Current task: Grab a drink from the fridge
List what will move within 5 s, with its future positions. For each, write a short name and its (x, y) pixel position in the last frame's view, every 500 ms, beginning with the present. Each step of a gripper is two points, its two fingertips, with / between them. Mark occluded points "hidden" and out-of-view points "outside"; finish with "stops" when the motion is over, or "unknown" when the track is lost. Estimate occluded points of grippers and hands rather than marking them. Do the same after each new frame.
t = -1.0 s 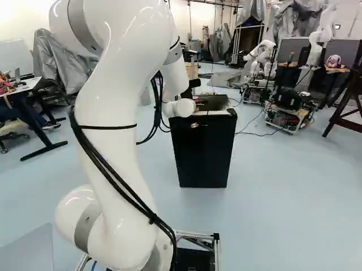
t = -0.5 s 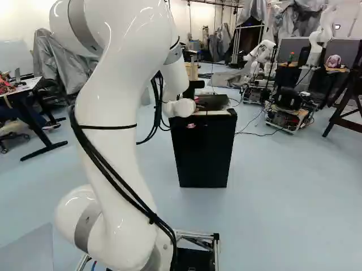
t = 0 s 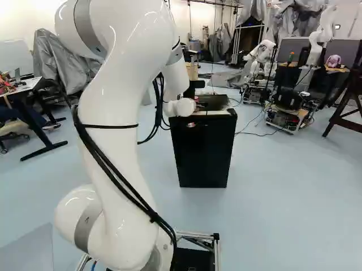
red drink can: (195, 102) (195, 102) (195, 101) (193, 97) (192, 95) (191, 96) (185, 101) (179, 106) (174, 112) (171, 119) (167, 125)
robot's right gripper: (185, 104)/(204, 104) (187, 103)/(202, 103) (191, 101)/(198, 101) (191, 96)/(198, 96) (190, 95)/(198, 94) (188, 96)/(196, 96) (183, 98)/(191, 98) (177, 104)/(185, 104) (170, 113)/(179, 114) (167, 121)/(176, 122) (165, 126)/(175, 127)

